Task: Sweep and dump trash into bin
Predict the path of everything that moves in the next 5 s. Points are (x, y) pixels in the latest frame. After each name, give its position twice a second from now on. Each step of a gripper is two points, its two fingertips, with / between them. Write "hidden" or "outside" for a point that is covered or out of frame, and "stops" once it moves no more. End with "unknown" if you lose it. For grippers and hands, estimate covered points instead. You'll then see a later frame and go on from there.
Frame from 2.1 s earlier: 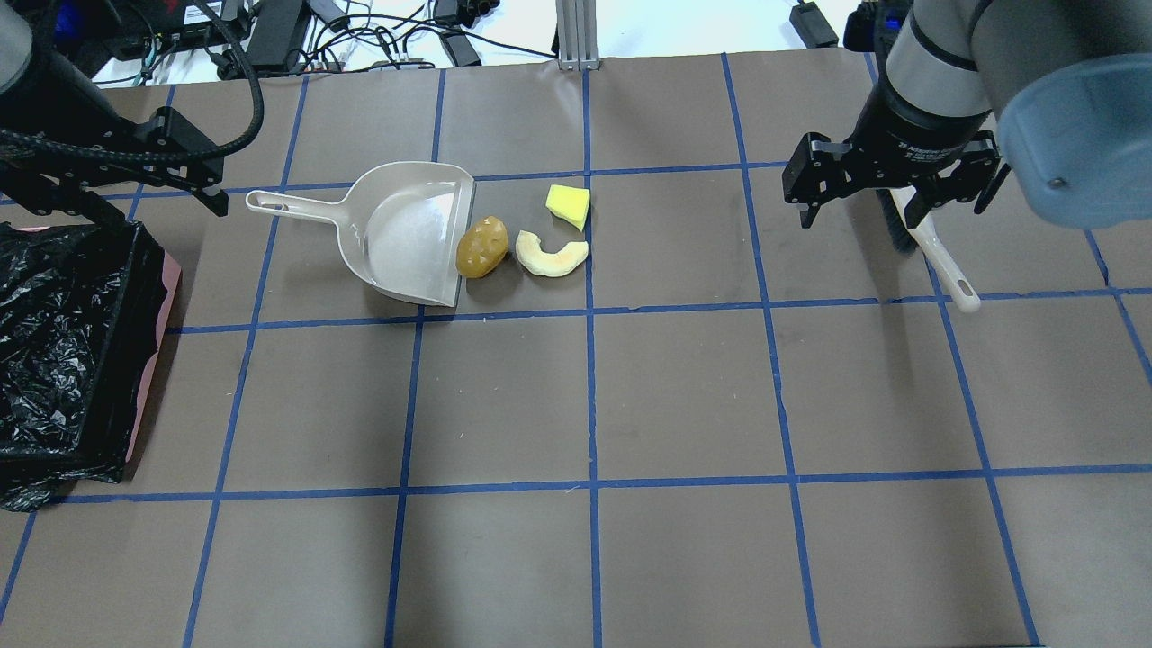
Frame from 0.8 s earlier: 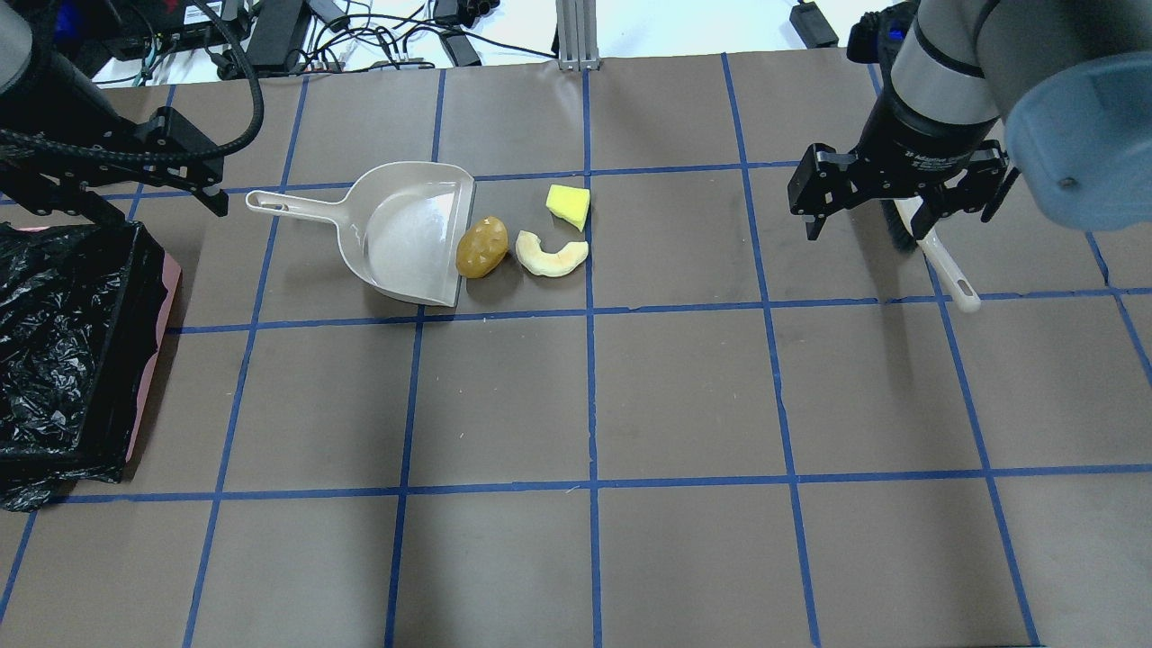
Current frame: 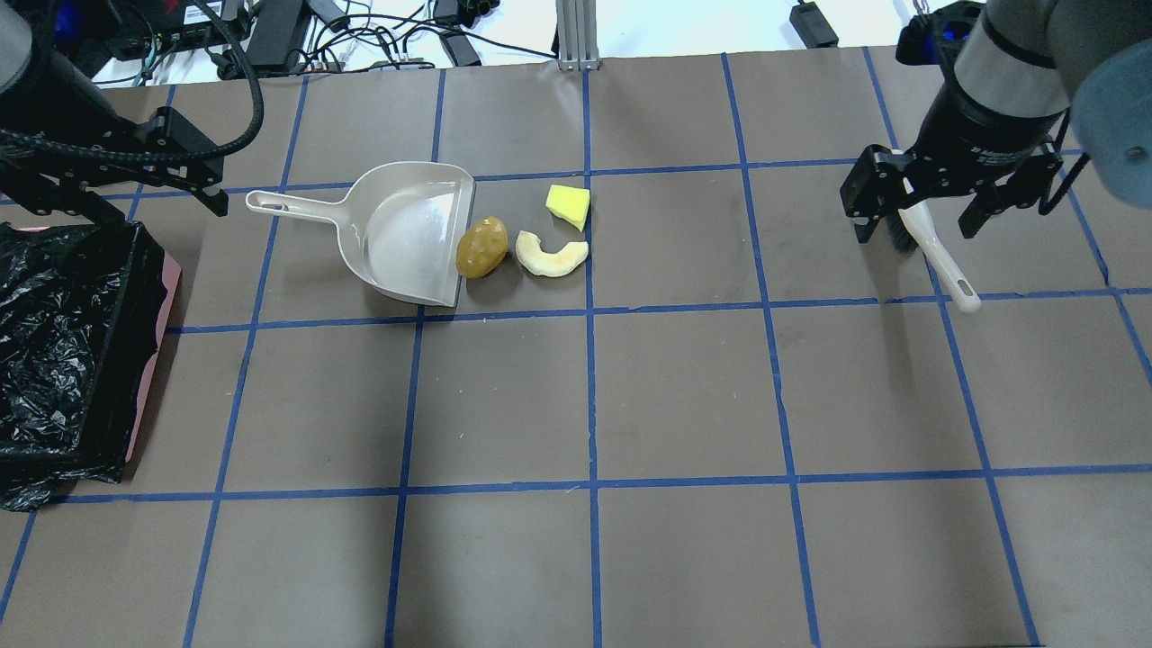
white hand brush with black bristles: (918, 221) (918, 221) (918, 221) (918, 221) (918, 221) (918, 221) (918, 221) (918, 221) (918, 217) (901, 199) (885, 181)
robot's right gripper: (864, 235)/(960, 232) (943, 232)/(1036, 224) (970, 260)/(1054, 252) (953, 276)/(1027, 272) (942, 283)/(1012, 277) (932, 290)/(998, 286) (927, 296)/(991, 292) (936, 297)/(975, 295) (947, 294)/(966, 293) (945, 275)/(964, 274) (919, 259)/(938, 257)

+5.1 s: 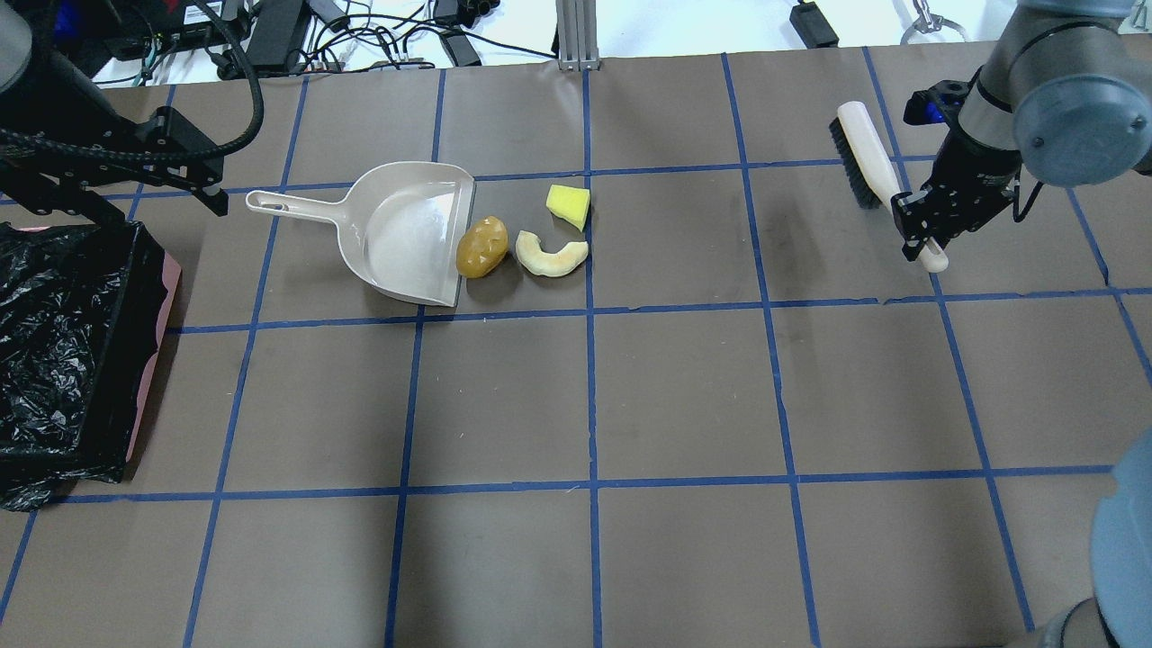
white hand brush with black bristles: (880, 176) (859, 177) (837, 178) (804, 183) (761, 193) (718, 203) (691, 212) (663, 221) (645, 228) (635, 235) (615, 243)
robot's left gripper: (128, 227)/(224, 208) (137, 227)/(231, 209) (170, 204)/(250, 208) (226, 172)/(266, 216) (271, 162)/(268, 220) (297, 179)/(284, 232) (302, 192)/(291, 241) (300, 205)/(294, 230) (298, 214)/(297, 219) stops
robot's right gripper: (908, 256)/(927, 254) (874, 252)/(893, 249) (855, 258)/(876, 256) (822, 266)/(843, 265) (765, 275)/(785, 276) (720, 283)/(740, 284) (697, 287)/(717, 289) (655, 297)/(674, 299) (635, 303)/(654, 306) (626, 312)/(645, 315) (608, 321)/(627, 324)

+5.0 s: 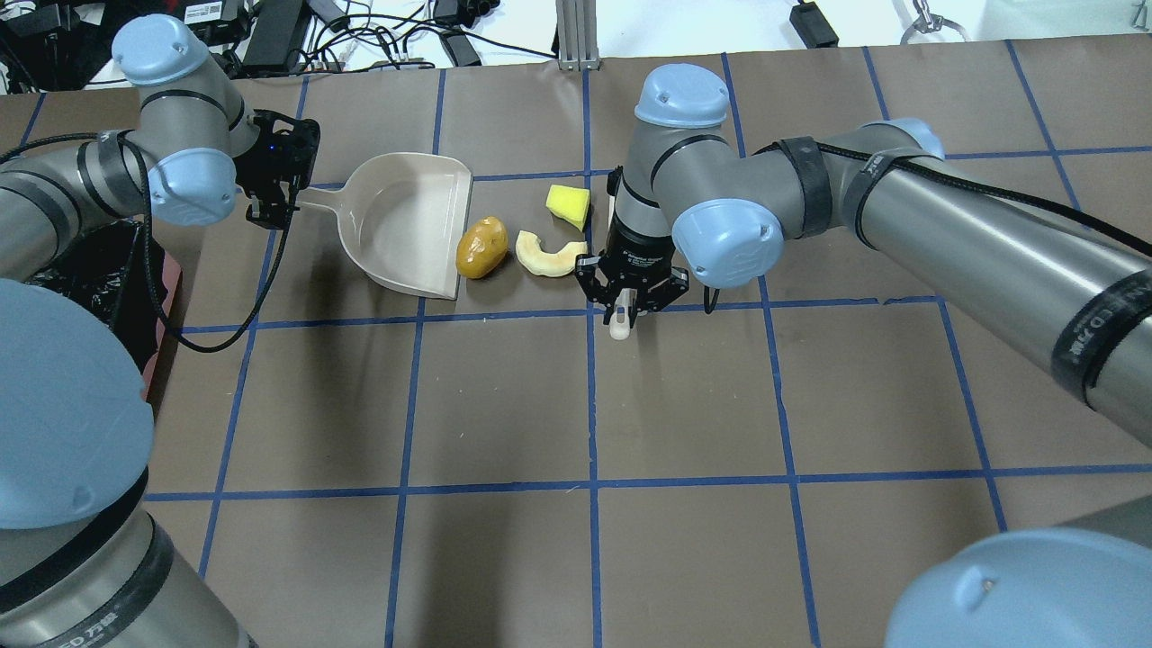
white hand brush with black bristles: (616, 243) (593, 249) (563, 250) (524, 248) (487, 245) (458, 241) (430, 237) (405, 236) (412, 234) (434, 230) (457, 226)
brown potato: (482, 247) (482, 247) (472, 248) (461, 262) (454, 272) hidden hidden hidden hidden hidden hidden
pale curved fruit slice: (551, 257) (551, 257) (529, 255) (499, 244) (479, 236) hidden hidden hidden hidden hidden hidden
robot's right gripper: (608, 321)/(627, 324) (583, 330)/(601, 334) (546, 331)/(565, 336) (505, 326)/(523, 331) (470, 324)/(488, 330) (439, 323)/(457, 329) (405, 311)/(423, 318) (372, 310)/(391, 318) (385, 310)/(404, 318) (408, 311)/(426, 317) (430, 310)/(448, 315)

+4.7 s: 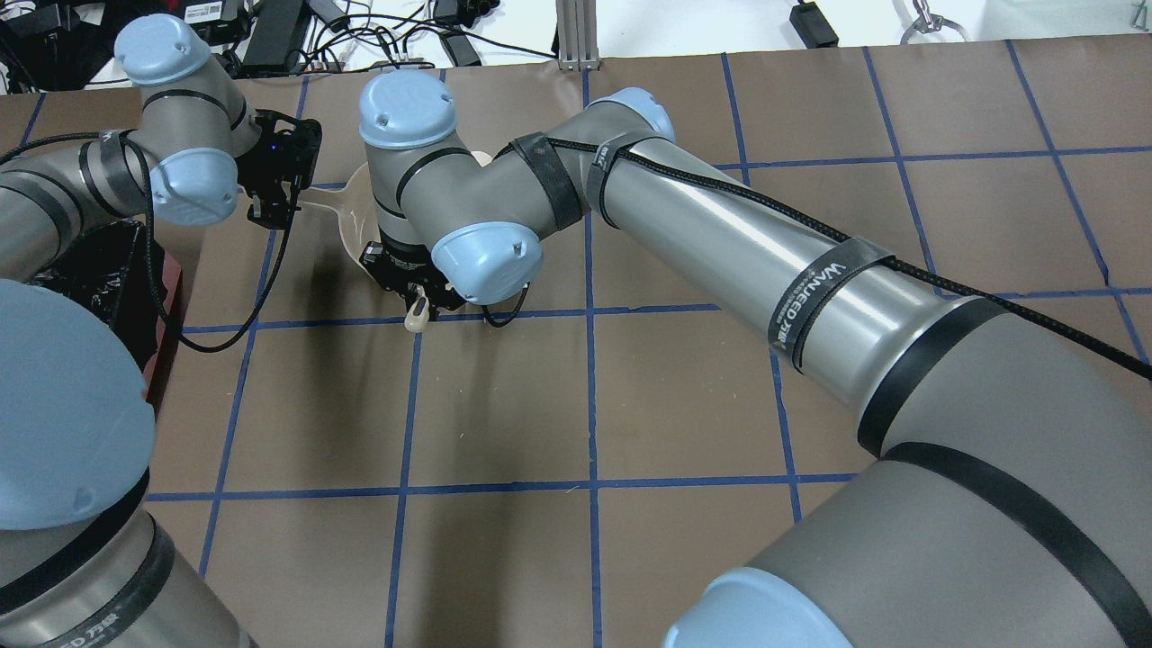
white hand brush with black bristles: (443, 229) (467, 224) (538, 201) (614, 177) (676, 160) (715, 156) (750, 153) (796, 157) (832, 160) (860, 166) (871, 172)
robot's right gripper: (416, 310)/(434, 316) (447, 309)/(466, 313) (519, 289)/(539, 291) (617, 260)/(638, 261) (673, 238)/(694, 238) (720, 237)/(741, 235) (764, 237)/(784, 233) (815, 236)/(835, 232) (854, 236)/(874, 233) (884, 245)/(904, 241) (888, 249)/(908, 246)

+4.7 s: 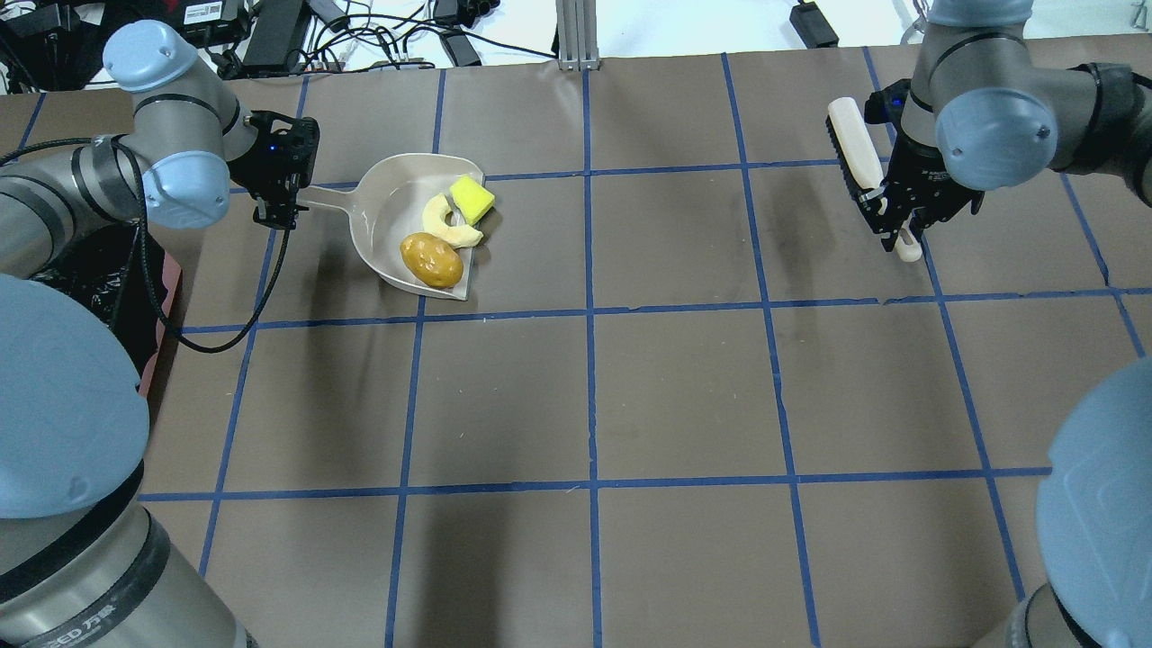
white hand brush with black bristles: (866, 169) (876, 175) (886, 181) (894, 185) (900, 188) (906, 192) (909, 193) (911, 194) (913, 194) (912, 200) (911, 204)
white dustpan: (401, 220) (403, 207) (404, 195) (394, 188) (371, 186) (348, 184) (270, 212) (172, 252) (73, 291) (29, 317) (0, 335)
brown potato: (432, 259) (436, 246) (439, 233) (429, 226) (405, 224) (381, 222) (296, 254) (188, 299) (79, 343) (32, 368) (0, 385)
pale curved fruit slice: (446, 223) (448, 209) (449, 196) (439, 188) (418, 185) (396, 183) (318, 212) (218, 255) (118, 297) (63, 321) (22, 339)
yellow sponge piece: (472, 198) (473, 184) (474, 169) (465, 160) (444, 155) (423, 151) (349, 180) (254, 222) (160, 264) (106, 288) (63, 305)
robot's left gripper: (307, 210)/(306, 215) (306, 210)/(306, 215) (311, 197)/(311, 202) (312, 189)/(311, 194) (298, 183)/(298, 189) (255, 188)/(254, 193) (180, 207)/(179, 213) (54, 245)/(52, 252) outside outside outside
robot's right gripper: (888, 247)/(908, 244) (889, 251)/(908, 248) (904, 255)/(924, 252) (913, 262)/(933, 260) (920, 266)/(940, 264) (927, 267)/(946, 265) (932, 269)/(952, 267) (932, 266)/(952, 264) (933, 268)/(952, 267) (933, 274)/(953, 272) (933, 278)/(952, 276)

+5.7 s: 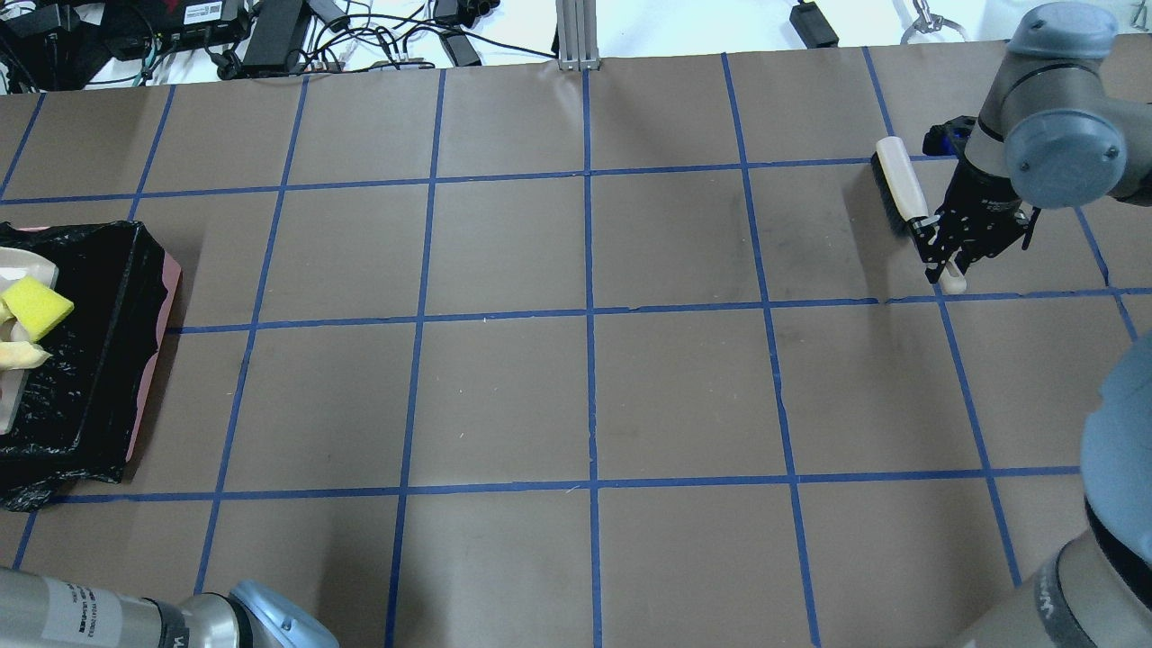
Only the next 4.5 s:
white dustpan: hidden hidden hidden hidden hidden hidden (6, 297) (17, 273) (63, 227) (191, 199)
pale curved fruit slice: (4, 342) (2, 346) (1, 350) (0, 353) (13, 351) (34, 363) (65, 403) stops
robot's left gripper: outside outside outside outside outside outside outside outside outside (82, 200)/(81, 206)
robot's right gripper: (932, 279)/(951, 278) (929, 282)/(952, 281) (921, 283)/(962, 280) (921, 268)/(981, 263) (912, 234)/(987, 229) (874, 212)/(958, 203) (832, 212)/(921, 202) (817, 214)/(908, 202) stops

